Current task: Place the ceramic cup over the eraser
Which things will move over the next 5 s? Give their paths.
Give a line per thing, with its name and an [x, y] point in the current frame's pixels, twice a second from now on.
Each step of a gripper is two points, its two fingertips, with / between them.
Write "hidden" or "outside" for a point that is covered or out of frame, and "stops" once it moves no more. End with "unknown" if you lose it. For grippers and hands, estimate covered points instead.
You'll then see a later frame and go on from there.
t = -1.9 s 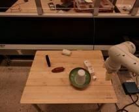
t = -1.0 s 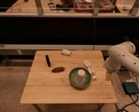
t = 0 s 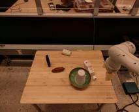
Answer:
white cup: [81, 77] [81, 77] [81, 77] [81, 77] [81, 77] [81, 77] [81, 77] [80, 77] [80, 77] [78, 76] [79, 60]
robot's right gripper: [107, 80]/[103, 67] [107, 80]/[103, 67] [101, 77]/[98, 64] [91, 71]/[90, 59] [91, 71]/[90, 59] [84, 75]/[82, 63] [84, 77]/[82, 66] [83, 79]/[80, 68] [80, 80]/[78, 72] [78, 74]/[78, 73] [78, 56]/[78, 55]

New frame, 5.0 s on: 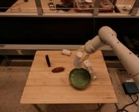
white cup: [79, 60] [67, 50] [55, 49] [46, 50] [45, 50] [49, 46] [51, 46] [48, 50] [47, 53] [46, 54] [47, 58]
robot's right gripper: [78, 56]/[78, 55] [66, 46]/[66, 46] [54, 46]/[54, 45] [45, 46]/[45, 45] [44, 46]/[44, 45] [49, 42]/[49, 41] [50, 42]/[50, 42] [47, 45]/[47, 45] [45, 49]/[45, 49] [45, 51]/[45, 50] [45, 56]/[45, 52]

